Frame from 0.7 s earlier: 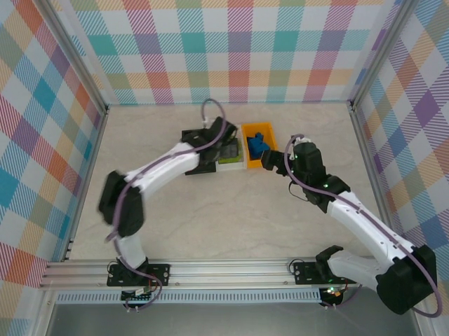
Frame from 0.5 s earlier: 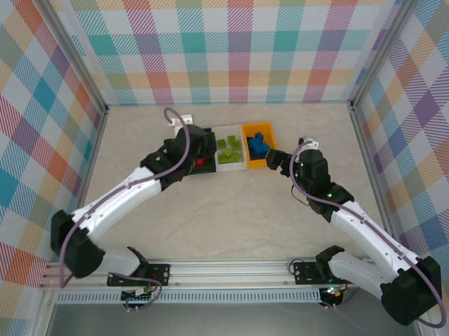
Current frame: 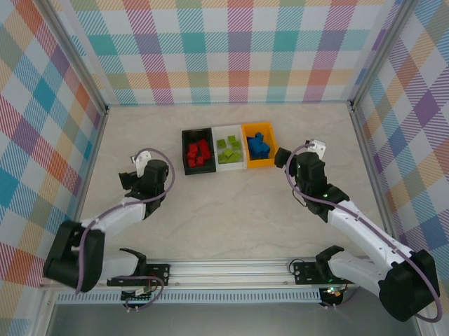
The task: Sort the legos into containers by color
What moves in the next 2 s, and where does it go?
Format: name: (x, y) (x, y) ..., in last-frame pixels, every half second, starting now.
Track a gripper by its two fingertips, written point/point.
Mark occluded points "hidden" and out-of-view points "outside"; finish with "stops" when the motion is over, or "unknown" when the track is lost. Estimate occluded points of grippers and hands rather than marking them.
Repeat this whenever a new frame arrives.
robot's left gripper: (125, 172)/(150, 165) (131, 168)/(155, 162) (136, 169)/(160, 165) stops
robot's right gripper: (284, 150)/(308, 158) (304, 150)/(331, 155) (301, 165)/(325, 166) stops

